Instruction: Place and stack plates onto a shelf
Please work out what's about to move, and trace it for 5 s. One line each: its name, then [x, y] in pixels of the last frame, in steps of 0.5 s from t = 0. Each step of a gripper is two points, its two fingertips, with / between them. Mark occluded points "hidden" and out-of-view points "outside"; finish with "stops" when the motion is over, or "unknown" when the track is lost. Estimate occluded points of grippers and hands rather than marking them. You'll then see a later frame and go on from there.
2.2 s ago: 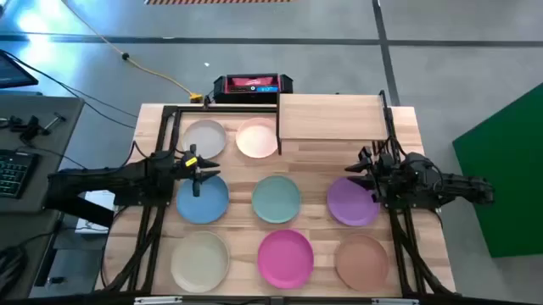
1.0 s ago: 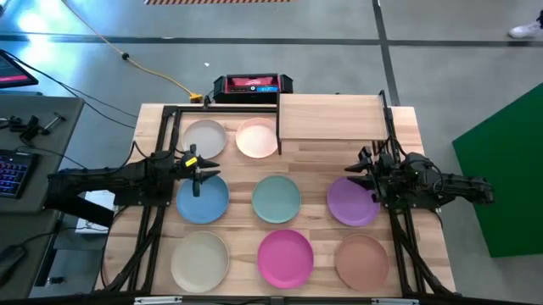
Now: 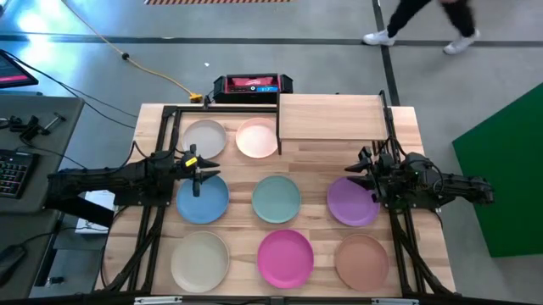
robot's left gripper: [220, 166]/[221, 172] [220, 166]/[221, 171] [220, 163]/[221, 168] [218, 157]/[218, 160] [218, 154]/[218, 156] [219, 157]/[218, 159] [218, 152]/[217, 154] [205, 133]/[204, 136] [214, 124]/[214, 129] [221, 127]/[223, 132] [222, 130]/[224, 135]
robot's right gripper: [347, 178]/[345, 171] [347, 178]/[345, 171] [347, 178]/[345, 171] [354, 171]/[352, 164] [356, 168]/[353, 162] [356, 159]/[354, 153] [367, 144]/[364, 139] [367, 137]/[366, 132] [356, 152]/[358, 149] [351, 175]/[354, 170] [344, 180]/[346, 174]

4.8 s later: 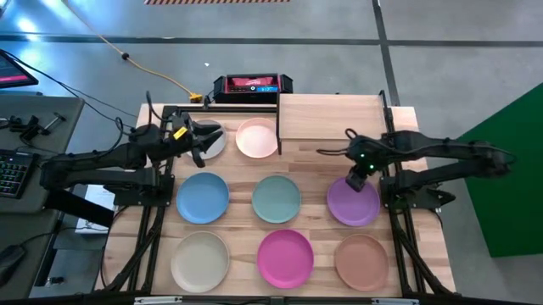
purple plate: [353, 201] [353, 201] [353, 201] [353, 201] [353, 201] [346, 208] [344, 211] [341, 210] [336, 196] [330, 177] [323, 159]
robot's left gripper: [221, 127]/[223, 132] [224, 140]/[226, 145] [228, 142]/[230, 147] stops
robot's right gripper: [346, 178]/[350, 173] [341, 183]/[342, 177] [337, 189]/[336, 182] [333, 192]/[330, 186] [332, 192]/[329, 185] [332, 189]/[331, 188] [333, 188]/[333, 188] [333, 186]/[333, 186] [331, 177]/[331, 177] [338, 164]/[338, 164] [347, 147]/[347, 147]

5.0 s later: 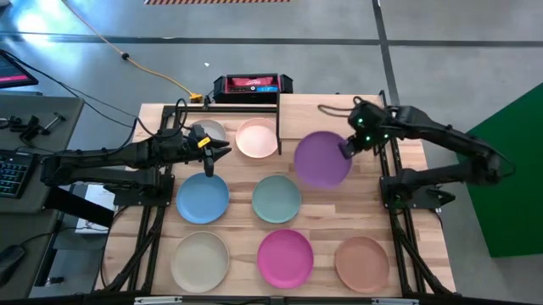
purple plate: [323, 159] [338, 137] [352, 115] [354, 114] [354, 119] [356, 116] stops
robot's left gripper: [230, 144]/[232, 148] [230, 144]/[232, 148] [230, 144]/[232, 148] [230, 144]/[232, 149] [230, 144]/[232, 149] [230, 144]/[232, 149] [230, 144]/[232, 149] [230, 144]/[232, 149] [231, 150]/[232, 155] [224, 155]/[224, 160] [216, 172]/[218, 176]
robot's right gripper: [347, 147]/[347, 147] [362, 127]/[362, 127] [378, 120]/[378, 120] [379, 120]/[379, 120] [379, 122]/[379, 122] [382, 119]/[382, 119] [383, 119]/[384, 119] [382, 117]/[385, 118] [372, 104]/[375, 105] [355, 114]/[357, 113] [348, 125]/[351, 124]

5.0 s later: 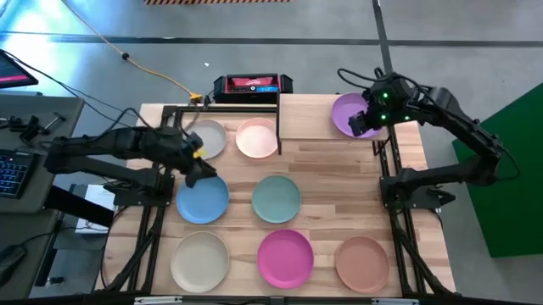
blue plate: [203, 198] [203, 198] [203, 198] [203, 198] [203, 198] [203, 198] [203, 195] [206, 198] [219, 189] [239, 172] [252, 163]
robot's left gripper: [216, 172]/[218, 176] [217, 191]/[221, 195] [220, 201]/[224, 204] [223, 204]/[228, 207] [223, 205]/[228, 208] [222, 206]/[226, 209] [222, 210]/[222, 210] [221, 212]/[221, 212] [229, 205]/[229, 205] [234, 194]/[234, 194] [236, 182]/[236, 182]
robot's right gripper: [348, 125]/[351, 124] [345, 134]/[347, 133] [343, 142]/[345, 140] [343, 144]/[345, 142] [343, 144]/[345, 142] [343, 144]/[345, 142] [343, 144]/[345, 142] [343, 144]/[345, 142] [342, 149]/[345, 145] [332, 147]/[337, 144] [309, 146]/[315, 144]

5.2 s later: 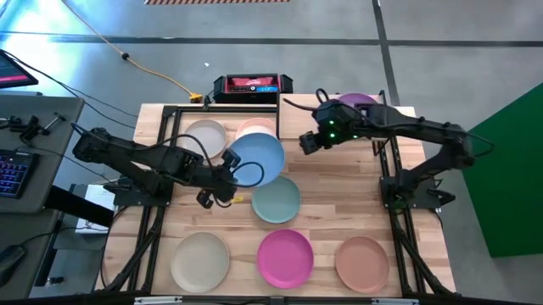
blue plate: [256, 160] [258, 159] [259, 159] [259, 159] [260, 159] [261, 160] [263, 159] [275, 148] [312, 118] [333, 107] [345, 104]
robot's left gripper: [237, 179]/[236, 179] [237, 177]/[237, 177] [238, 178]/[238, 178] [238, 178]/[238, 178] [239, 177]/[239, 177] [242, 175]/[241, 176] [243, 173]/[240, 179] [238, 164]/[235, 172] [230, 151]/[230, 159] [227, 144]/[228, 152] [222, 138]/[224, 145]
robot's right gripper: [300, 144]/[305, 142] [288, 141]/[294, 140] [284, 146]/[289, 144] [280, 153]/[285, 151] [282, 152]/[282, 152] [283, 151]/[283, 151] [284, 152]/[284, 152] [297, 137]/[297, 137] [342, 110]/[342, 110] [363, 100]/[363, 100] [363, 111]/[363, 111]

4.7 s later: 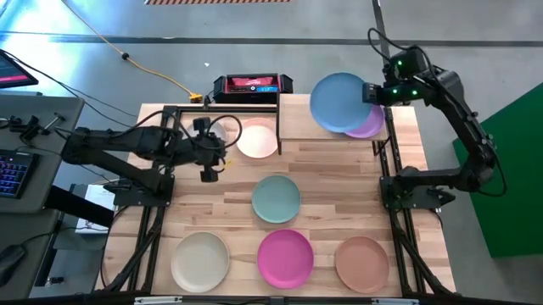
blue plate: [341, 103] [347, 105] [354, 107] [360, 109] [359, 110] stops
robot's left gripper: [225, 141]/[226, 149] [222, 136]/[223, 144] [221, 135]/[223, 143] [221, 135]/[223, 143] [221, 135]/[223, 143] [221, 135]/[223, 143] [221, 135]/[223, 143] [220, 134]/[222, 142] [215, 148]/[217, 155] [205, 175]/[205, 183] [208, 193]/[207, 201]
robot's right gripper: [365, 100]/[365, 100] [365, 115]/[365, 115] [382, 119]/[382, 119] [382, 119]/[382, 119] [381, 120]/[381, 120] [381, 119]/[382, 120] [378, 119]/[382, 121] [381, 115]/[385, 118] [378, 110]/[380, 112] [371, 118]/[374, 120] [360, 121]/[362, 122]

